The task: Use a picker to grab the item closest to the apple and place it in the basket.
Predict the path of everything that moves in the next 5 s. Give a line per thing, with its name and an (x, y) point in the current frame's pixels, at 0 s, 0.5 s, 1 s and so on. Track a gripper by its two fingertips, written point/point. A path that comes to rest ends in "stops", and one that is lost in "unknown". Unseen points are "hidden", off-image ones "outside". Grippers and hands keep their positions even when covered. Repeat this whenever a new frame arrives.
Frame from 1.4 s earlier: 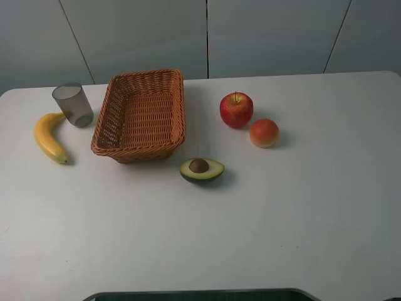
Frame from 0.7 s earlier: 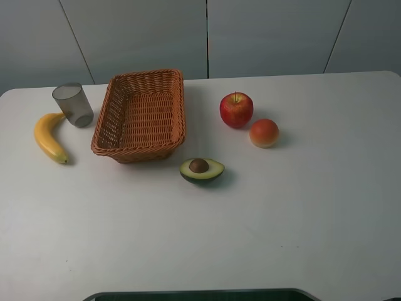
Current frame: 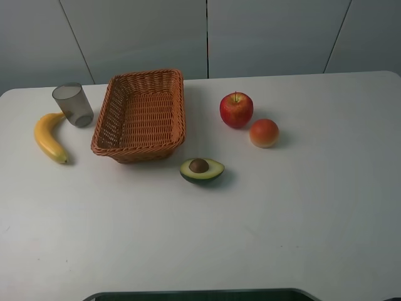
black robot gripper: outside outside outside (323, 103)/(321, 96) (278, 114)/(302, 105) (248, 125)/(288, 114) (246, 133)/(285, 121) (245, 141)/(283, 128) (245, 143)/(282, 130) (245, 145)/(281, 132) (246, 146)/(280, 133)

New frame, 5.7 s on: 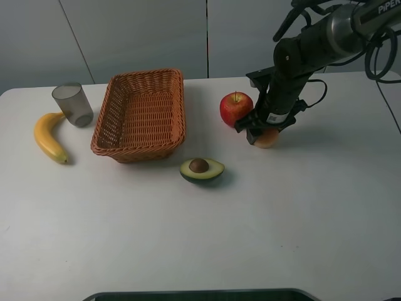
orange-red peach: (264, 134) (272, 128) (266, 118) (205, 104) (143, 90) (136, 94) (143, 102) (148, 111) (148, 119) stops
black robot gripper: (252, 144)/(276, 132) (257, 139)/(284, 126) (248, 129)/(279, 115) (187, 118)/(218, 101) (125, 102)/(156, 88) (121, 105)/(149, 91) (130, 113)/(155, 98) (134, 117)/(161, 101) (130, 109)/(168, 89) (185, 94)/(228, 79) (273, 98)/(325, 92)

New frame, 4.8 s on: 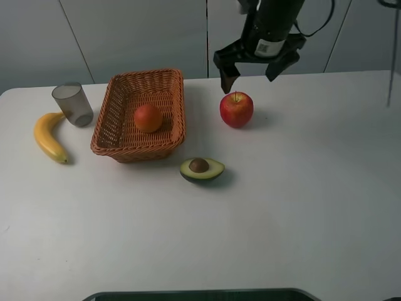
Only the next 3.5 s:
black robot gripper: (226, 93)/(271, 81) (324, 104)/(383, 103) outside outside outside outside outside outside

